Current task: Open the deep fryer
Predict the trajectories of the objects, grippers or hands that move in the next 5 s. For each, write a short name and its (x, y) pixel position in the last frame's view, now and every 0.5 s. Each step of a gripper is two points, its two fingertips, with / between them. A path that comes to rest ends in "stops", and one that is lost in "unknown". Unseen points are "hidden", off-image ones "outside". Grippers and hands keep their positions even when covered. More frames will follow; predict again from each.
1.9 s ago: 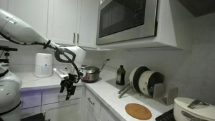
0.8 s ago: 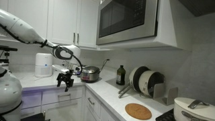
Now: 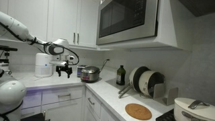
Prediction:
gripper: (69, 78)/(61, 76) (73, 70)/(65, 70) (74, 67)/(67, 67) (78, 63)/(72, 64) (80, 63)/(74, 63) (79, 63)/(74, 64) (80, 64)/(75, 64) (82, 63)/(77, 63) (84, 64)/(79, 64) (86, 64)/(82, 65) (88, 64)/(85, 64)

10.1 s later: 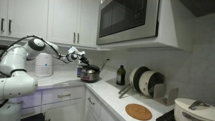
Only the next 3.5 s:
black deep fryer lid: (91, 68) (92, 65) (94, 62) stops
gripper: (89, 65)/(89, 65) (88, 60)/(88, 60) (86, 57)/(86, 57) (86, 53)/(86, 53) (85, 53)/(85, 53) (81, 54)/(81, 54) (78, 56)/(78, 56) (78, 56)/(78, 56)

